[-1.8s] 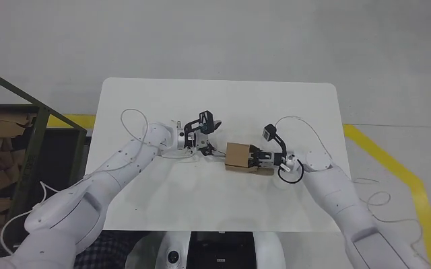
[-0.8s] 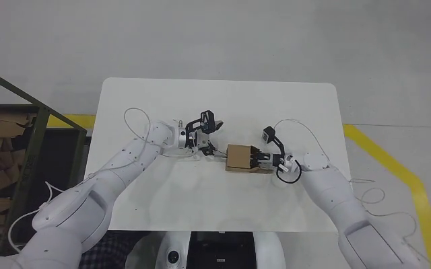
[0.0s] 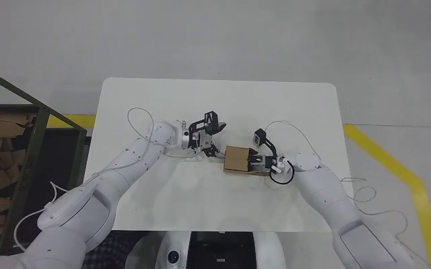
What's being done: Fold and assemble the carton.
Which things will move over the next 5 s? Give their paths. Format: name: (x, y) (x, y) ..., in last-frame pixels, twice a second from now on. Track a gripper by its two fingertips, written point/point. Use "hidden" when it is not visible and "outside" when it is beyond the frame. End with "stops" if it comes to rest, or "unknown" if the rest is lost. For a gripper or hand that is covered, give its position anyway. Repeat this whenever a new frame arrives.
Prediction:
brown cardboard carton: (240, 161) (242, 159) (243, 159) (243, 160) (243, 161) (242, 161) (240, 159) (239, 158) (238, 154) stops
robot's left gripper: (225, 125)/(229, 160) (215, 122)/(221, 155) (222, 135)/(221, 172) (231, 136)/(231, 174) (236, 139)/(235, 177) (238, 140)/(236, 178) (234, 133)/(232, 171) (227, 132)/(227, 170) (230, 133)/(228, 171) (225, 125)/(224, 163) (220, 123)/(217, 164)
robot's right gripper: (230, 161)/(230, 161) (236, 156)/(236, 156) (237, 156)/(237, 156) (236, 156)/(236, 156) (233, 159)/(233, 159) (229, 161)/(229, 161) (230, 157)/(230, 157) (229, 155)/(229, 155) (228, 152)/(228, 152) (227, 149)/(227, 149) (225, 147)/(225, 148)

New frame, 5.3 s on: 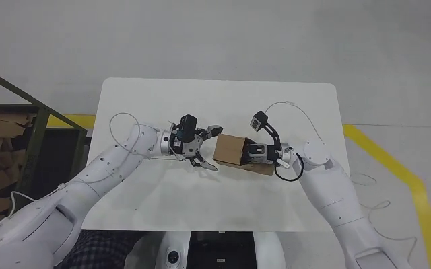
brown cardboard carton: (235, 153) (232, 155) (232, 155) (233, 155) (235, 154) (234, 151) (229, 143) (223, 132) (225, 136) (226, 139) (228, 141)
robot's left gripper: (223, 128)/(217, 172) (227, 131)/(219, 175) (229, 136)/(223, 169) (229, 137)/(224, 165) (230, 136)/(225, 165) (229, 134)/(225, 159) (220, 127)/(219, 151) (209, 117)/(211, 140) (214, 123)/(215, 148) (215, 127)/(216, 151) (215, 126)/(216, 152)
robot's right gripper: (224, 151)/(224, 151) (220, 153)/(220, 153) (220, 154)/(220, 154) (225, 151)/(225, 152) (217, 153)/(217, 153) (221, 150)/(221, 151) (235, 146)/(235, 146) (242, 150)/(242, 150) (233, 144)/(233, 144) (253, 121)/(253, 121) (237, 133)/(237, 133)

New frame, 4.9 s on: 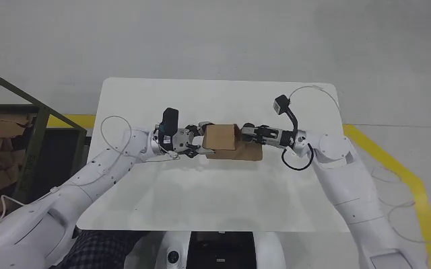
brown cardboard carton: (228, 143) (228, 136) (229, 133) (231, 136) (229, 140) (227, 141) stops
robot's left gripper: (215, 126)/(215, 151) (215, 124)/(216, 149) (215, 115)/(216, 142) (218, 118)/(218, 144) (221, 125)/(220, 150) stops
robot's right gripper: (240, 130)/(240, 130) (257, 121)/(257, 121) (262, 135)/(262, 135) (247, 140)/(247, 140) (244, 141)/(244, 141) (247, 140)/(247, 141) (245, 142)/(244, 145) (245, 141)/(244, 143) (244, 141)/(244, 143) (242, 139)/(242, 141) (242, 142)/(242, 145)

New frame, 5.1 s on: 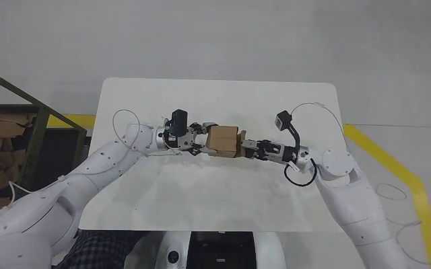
brown cardboard carton: (224, 141) (225, 141) (225, 142) (224, 142) (222, 143) (219, 146) stops
robot's left gripper: (218, 127)/(218, 151) (219, 126)/(219, 151) (220, 128)/(219, 153) (220, 128)/(219, 153) (219, 126)/(219, 150) (215, 135)/(216, 157) (212, 124)/(213, 162) (177, 93)/(189, 129) (165, 91)/(184, 119) (169, 99)/(187, 129) (189, 110)/(202, 143)
robot's right gripper: (241, 142)/(242, 147) (241, 143)/(242, 146) (240, 142)/(241, 143) (238, 141)/(238, 142) (239, 140)/(240, 145) (241, 144)/(241, 147) (242, 143)/(242, 147) (255, 129)/(255, 133) (280, 110)/(287, 110) (266, 123)/(272, 123) (242, 141)/(246, 143)

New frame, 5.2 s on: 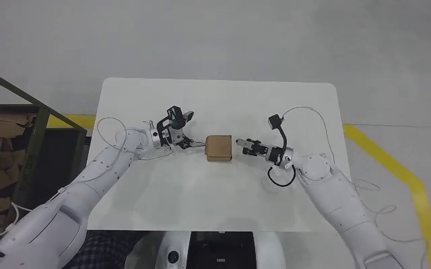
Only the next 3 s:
robot's left gripper: (193, 113)/(205, 146) (200, 114)/(210, 148) (192, 111)/(205, 142) (162, 87)/(182, 112) (138, 80)/(163, 101) (127, 76)/(153, 95) (126, 75)/(153, 93)
robot's right gripper: (238, 141)/(241, 144) (228, 145)/(230, 149) (235, 140)/(237, 145) (266, 117)/(274, 116) (293, 99)/(320, 93) (301, 96)/(332, 91) (301, 96)/(333, 91)

